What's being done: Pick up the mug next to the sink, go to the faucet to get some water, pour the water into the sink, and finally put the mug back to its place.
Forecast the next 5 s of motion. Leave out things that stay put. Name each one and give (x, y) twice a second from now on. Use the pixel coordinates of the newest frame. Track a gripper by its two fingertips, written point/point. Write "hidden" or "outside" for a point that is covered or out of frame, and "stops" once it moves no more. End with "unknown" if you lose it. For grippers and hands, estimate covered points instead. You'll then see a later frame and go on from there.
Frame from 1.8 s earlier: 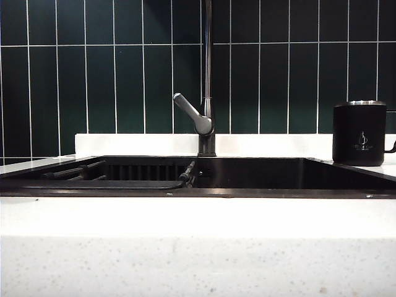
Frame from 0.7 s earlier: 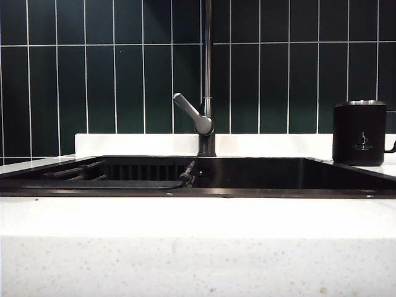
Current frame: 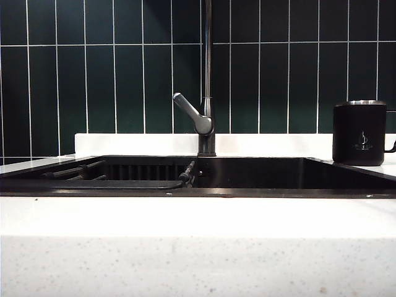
robot's left gripper: outside outside outside (4, 13)/(16, 14) (32, 44)/(45, 46) (65, 71)/(76, 73) (72, 79)/(83, 80) (72, 80)/(83, 81) (71, 83)/(82, 84) (72, 85)/(83, 87) (74, 89)/(85, 91)

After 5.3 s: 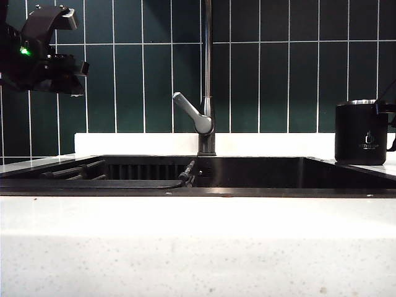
black mug: (363, 132) (358, 132) (319, 89) (262, 49) (237, 45) (218, 46) (212, 47) (212, 47) (212, 49) (212, 55) (213, 58)
robot's left gripper: (74, 90)/(85, 91) (92, 86)/(102, 86) (107, 76)/(115, 76) (142, 69)/(148, 66) (163, 92)/(170, 89) (180, 94)/(184, 91) (182, 93)/(185, 88) (184, 94)/(186, 89) (186, 95)/(189, 91) (184, 101)/(189, 97) (185, 105)/(189, 101)
robot's right gripper: outside outside (370, 64)/(372, 64) (294, 47)/(296, 47) (263, 38)/(265, 38) (250, 45)/(252, 46) (244, 48)/(245, 48) (244, 48)/(245, 48) (244, 49)/(245, 49) (244, 54)/(246, 55) (244, 57)/(246, 57)

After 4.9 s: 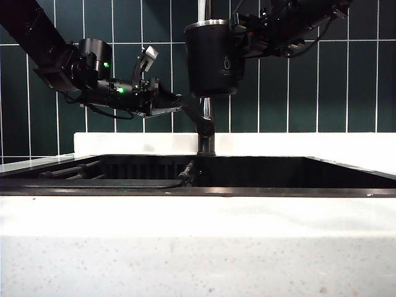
black mug: (213, 58) (214, 60) (214, 62) (234, 70) (282, 85) (305, 98) (307, 99) (295, 89) (281, 86) (277, 85) (293, 85)
robot's left gripper: (185, 105)/(189, 101) (183, 107)/(190, 104) (181, 107)/(187, 104) (168, 40)/(175, 32) (110, 27)/(124, 23) (64, 96)/(71, 95) (69, 101)/(69, 101) (68, 103)/(68, 102) (69, 102)/(70, 102) (70, 102)/(70, 101) (72, 98)/(72, 98)
robot's right gripper: (244, 57)/(246, 57) (244, 57)/(246, 57) (245, 59)/(246, 59) (264, 60)/(265, 60) (291, 59)/(292, 58) (304, 69)/(304, 68) (300, 73)/(300, 69) (285, 61)/(284, 58) (269, 57)/(268, 54) (265, 57)/(265, 55) (305, 51)/(306, 49)

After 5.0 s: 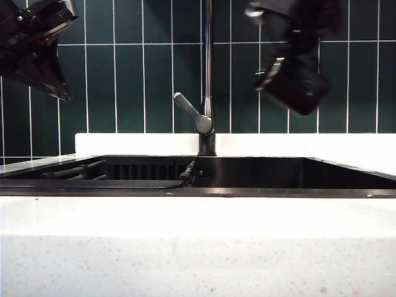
black mug: (293, 85) (343, 87) (353, 121) (362, 128) (365, 133) stops
robot's left gripper: (72, 98)/(72, 98) (70, 99)/(70, 99) (69, 99)/(69, 99) (68, 101)/(68, 101) (67, 102)/(67, 102) (48, 67)/(48, 67) outside outside outside outside outside
robot's right gripper: (305, 51)/(306, 49) (384, 66)/(386, 65) outside outside outside outside outside outside outside outside outside

